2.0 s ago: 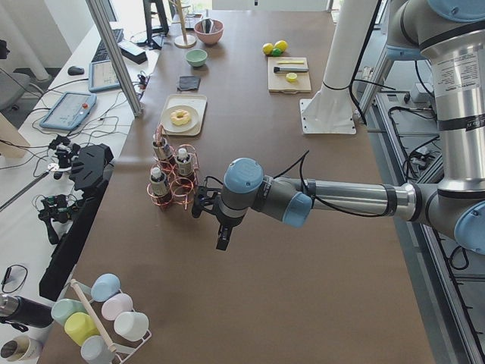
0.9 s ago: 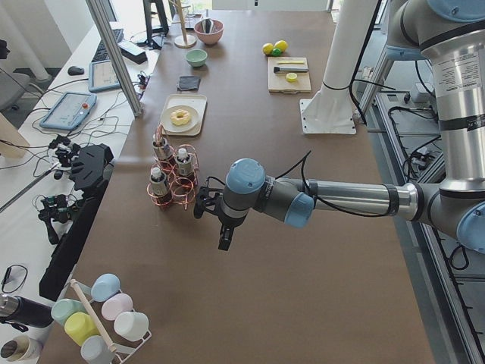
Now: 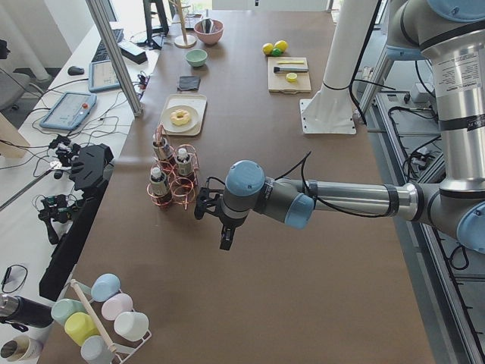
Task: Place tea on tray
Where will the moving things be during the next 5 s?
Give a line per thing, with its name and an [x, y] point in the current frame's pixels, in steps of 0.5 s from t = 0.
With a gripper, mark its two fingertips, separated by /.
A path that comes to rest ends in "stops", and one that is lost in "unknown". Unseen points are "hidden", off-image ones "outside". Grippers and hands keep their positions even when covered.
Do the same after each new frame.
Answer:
robot's left gripper: [224, 244]/[229, 219] [227, 245]/[233, 220] [228, 247]/[235, 222] [226, 246]/[234, 221] [223, 239]/[231, 214] [204, 197]/[210, 175] [191, 172]/[198, 152] [184, 163]/[190, 145] [181, 160]/[187, 143] stops

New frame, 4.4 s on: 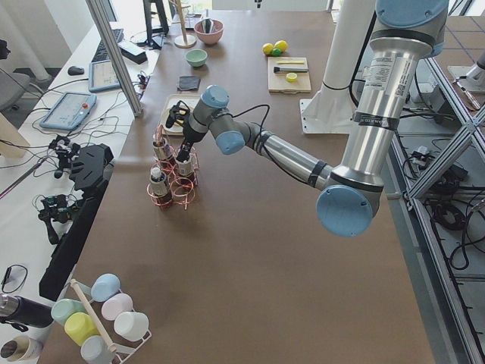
tea bottle with white cap: [185, 166] [185, 165] [186, 164] [186, 163] [184, 150] [198, 133] [216, 116] [235, 98] [242, 98] [248, 100] [253, 102]
robot's left gripper: [179, 160]/[185, 144] [179, 160]/[185, 145] [181, 157]/[184, 150] [182, 151]/[185, 146] [178, 137]/[180, 130] [184, 107]/[186, 100] [209, 85]/[210, 80] [232, 82]/[232, 77] [245, 85]/[245, 81] [249, 87]/[249, 83] [252, 87]/[252, 83]
robot's right gripper: [258, 9]/[255, 4] [258, 9]/[255, 4] [258, 9]/[255, 4] [258, 10]/[255, 5] [258, 10]/[255, 5] [257, 11]/[254, 6] [254, 14]/[252, 9] [251, 19]/[249, 14] stops

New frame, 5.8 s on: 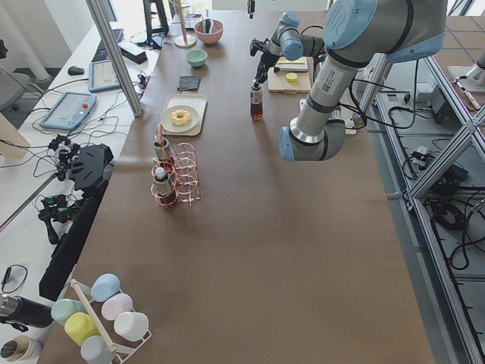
robot's left gripper: [255, 88]/[255, 84] [256, 89]/[256, 83] [256, 85]/[255, 74] [241, 91]/[242, 79] [229, 105]/[233, 93] [218, 122]/[225, 109] [215, 144]/[223, 129] [215, 147]/[222, 132] stops
robot's right gripper: [250, 20]/[248, 15] [250, 20]/[248, 15] [243, 18]/[242, 14] [237, 29]/[237, 25] [239, 52]/[242, 48] [250, 69]/[253, 63] [252, 82]/[255, 74] [256, 86]/[258, 79] [256, 87]/[257, 80] stops

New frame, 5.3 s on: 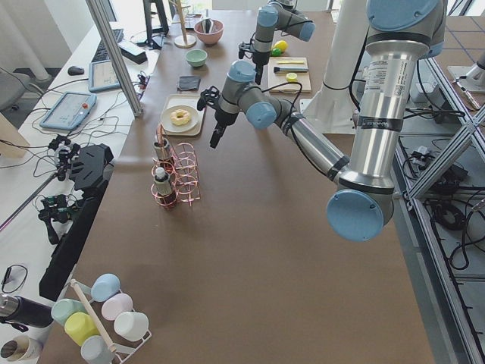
tea bottle with white cap: hidden hidden hidden hidden [183, 78] [182, 80] [180, 83] [181, 85] stops
robot's left gripper: [213, 147]/[221, 132] [213, 147]/[221, 131] [213, 146]/[221, 130] [214, 146]/[220, 130] [214, 145]/[220, 129] [215, 144]/[220, 128] [215, 144]/[220, 128] [215, 144]/[220, 128] [215, 144]/[220, 128] [217, 142]/[222, 125] [214, 159]/[220, 141]
robot's right gripper: [256, 90]/[257, 83] [256, 89]/[257, 85] [253, 83]/[253, 79] [227, 68]/[227, 64] [188, 65]/[189, 62] [174, 65]/[175, 62] [173, 68]/[174, 64] [177, 73]/[178, 70] [177, 74]/[179, 68] [176, 62]/[179, 54] [201, 36]/[201, 28]

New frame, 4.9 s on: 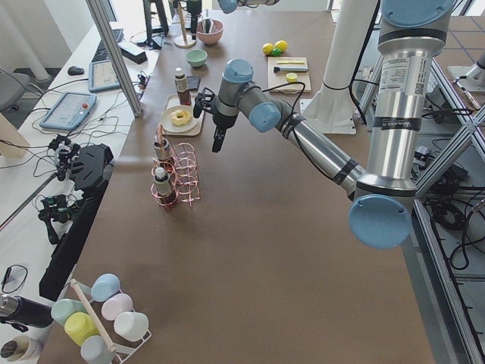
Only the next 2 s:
robot's left gripper: [215, 151]/[219, 133] [216, 183]/[223, 164] [216, 213]/[226, 192] [217, 233]/[227, 211] [217, 233]/[228, 210]
robot's right gripper: [193, 41]/[194, 33] [222, 25]/[221, 18] [238, 18]/[236, 11] [245, 14]/[241, 7] [246, 13]/[243, 6]

